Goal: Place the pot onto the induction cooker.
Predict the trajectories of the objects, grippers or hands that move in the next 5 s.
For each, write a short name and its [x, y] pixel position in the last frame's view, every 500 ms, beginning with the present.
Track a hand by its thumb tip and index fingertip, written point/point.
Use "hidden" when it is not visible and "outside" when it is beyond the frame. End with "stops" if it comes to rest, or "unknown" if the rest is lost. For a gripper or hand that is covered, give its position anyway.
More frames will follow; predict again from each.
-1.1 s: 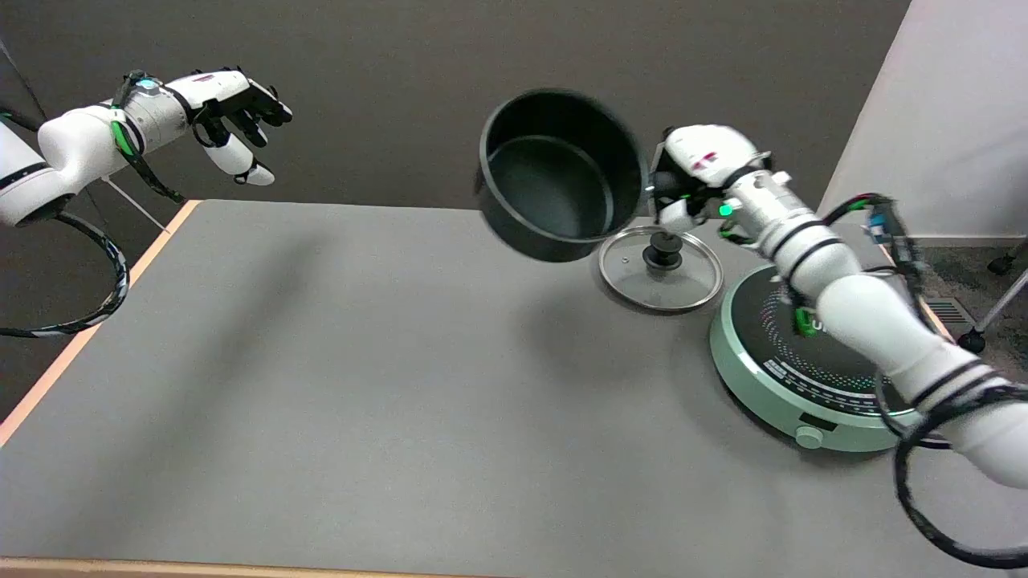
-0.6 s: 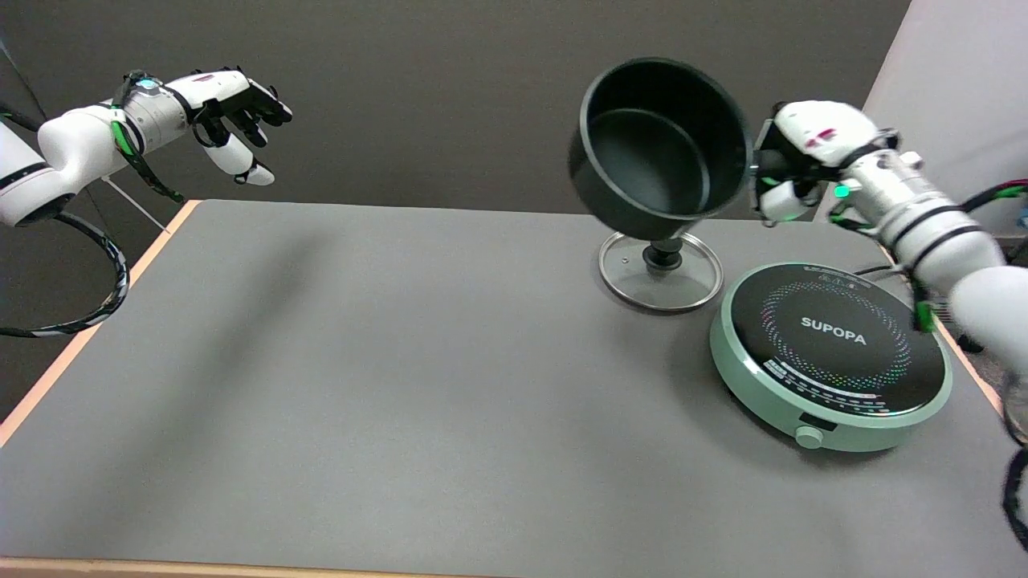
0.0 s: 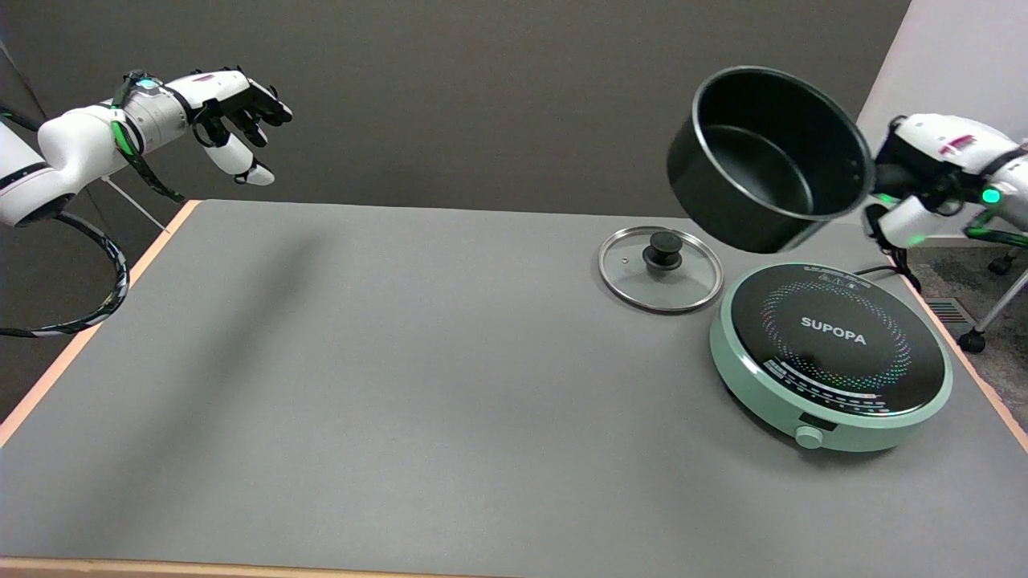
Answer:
black saucepan: [771, 159] [828, 197] [869, 233] [903, 262] [898, 262] [885, 271] [873, 281] [862, 290] [859, 294] [856, 299] [854, 301]
right robot hand: [872, 230]/[877, 193] [938, 270]/[940, 229] [988, 294]/[988, 257] outside outside outside outside [973, 348]/[976, 315] [970, 352]/[975, 320] [969, 356]/[970, 324] [966, 358]/[967, 326]

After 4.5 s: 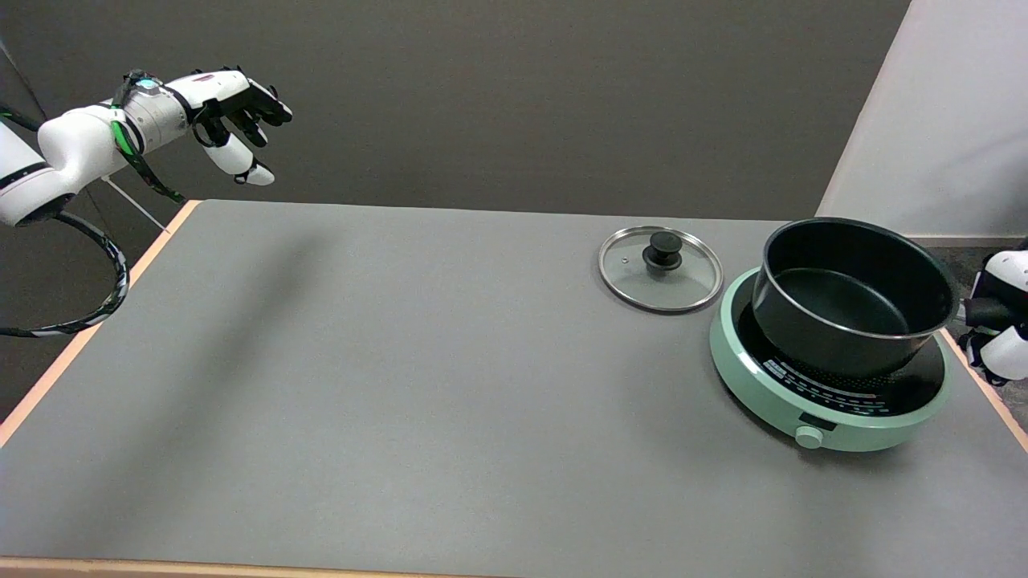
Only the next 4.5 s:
right robot hand: [969, 356]/[970, 324] [966, 358]/[967, 326] [964, 359]/[964, 327] [962, 360]/[962, 328] [960, 361]/[960, 328] [958, 361]/[958, 329] [976, 388]/[937, 282] [999, 389]/[935, 259] [995, 334]/[946, 183] [972, 254]/[964, 49]

